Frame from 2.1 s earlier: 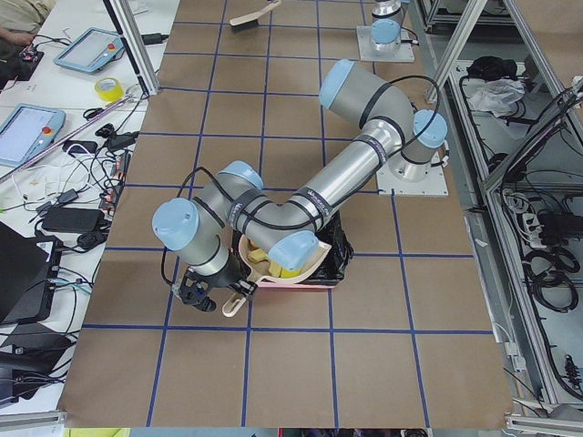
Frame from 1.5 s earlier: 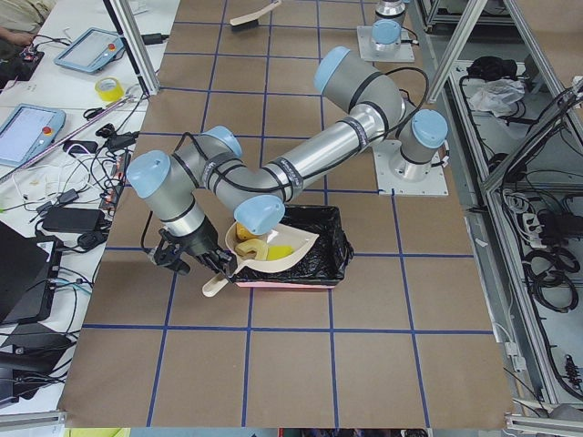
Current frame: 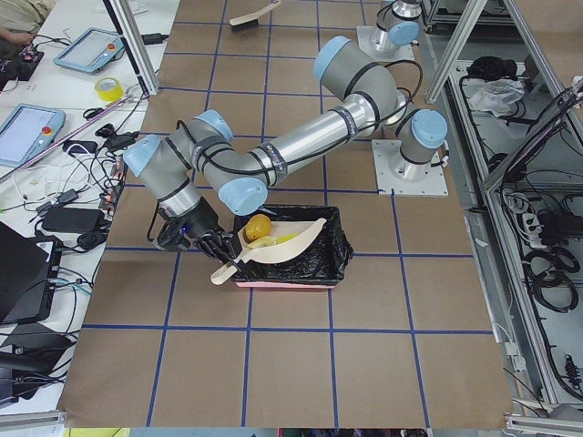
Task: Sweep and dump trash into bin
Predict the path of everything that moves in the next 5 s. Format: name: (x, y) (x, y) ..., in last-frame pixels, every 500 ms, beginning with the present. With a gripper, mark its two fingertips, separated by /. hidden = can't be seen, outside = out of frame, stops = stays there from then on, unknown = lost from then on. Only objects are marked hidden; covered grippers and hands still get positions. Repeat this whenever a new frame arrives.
beige dustpan: (275, 244) (277, 241) (280, 237) (284, 237) (288, 241) (291, 245) (284, 229) (265, 192) (246, 155) (234, 136) (231, 137)
curved croissant: (261, 243) (263, 241) (266, 236) hidden hidden hidden hidden hidden hidden (272, 229) (272, 229)
yellow-orange potato: (258, 227) (258, 225) (261, 220) (270, 219) (282, 222) (294, 224) (302, 226) (304, 226) stops
yellow and green sponge: (285, 239) (288, 236) (291, 232) hidden hidden hidden hidden hidden hidden (319, 258) (319, 258)
robot's left gripper: (244, 269)/(235, 269) (246, 266)/(238, 267) (247, 261)/(238, 261) (251, 258)/(242, 258) (253, 273)/(244, 272) (257, 268)/(248, 266) (256, 240)/(247, 237) (241, 201)/(232, 198) (224, 167)/(214, 164) (209, 159)/(200, 157) (209, 163)/(200, 161)

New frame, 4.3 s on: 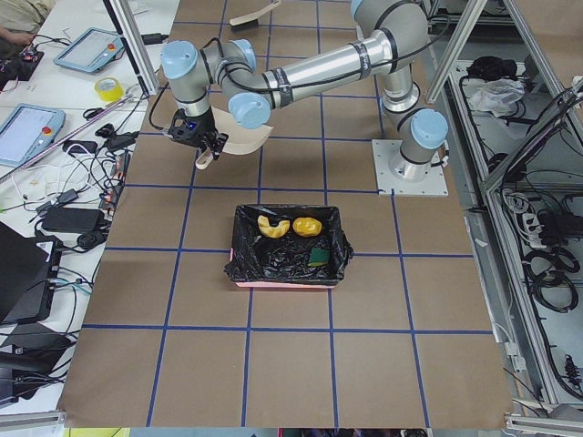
robot's left gripper: (216, 159)/(207, 156) (207, 162)/(198, 160) (210, 163)/(201, 162) (212, 159)/(204, 158) (213, 158)/(205, 157) (216, 157)/(208, 156) (217, 162)/(209, 161) (218, 152)/(200, 150) (220, 137)/(197, 131) (213, 113)/(197, 95) (235, 97)/(225, 76)

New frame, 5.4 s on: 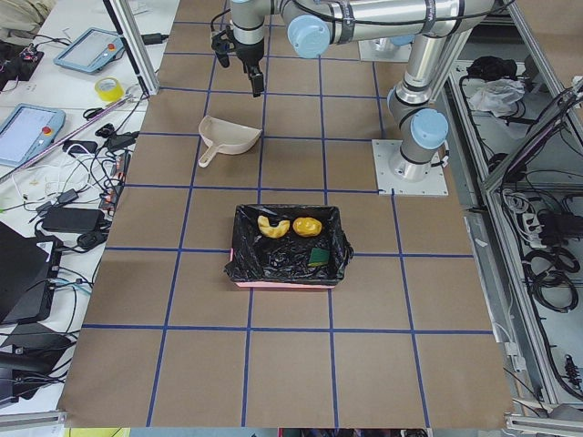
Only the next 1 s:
robot's left gripper: (256, 97)/(247, 75) (247, 90)/(239, 68) (235, 88)/(231, 67)

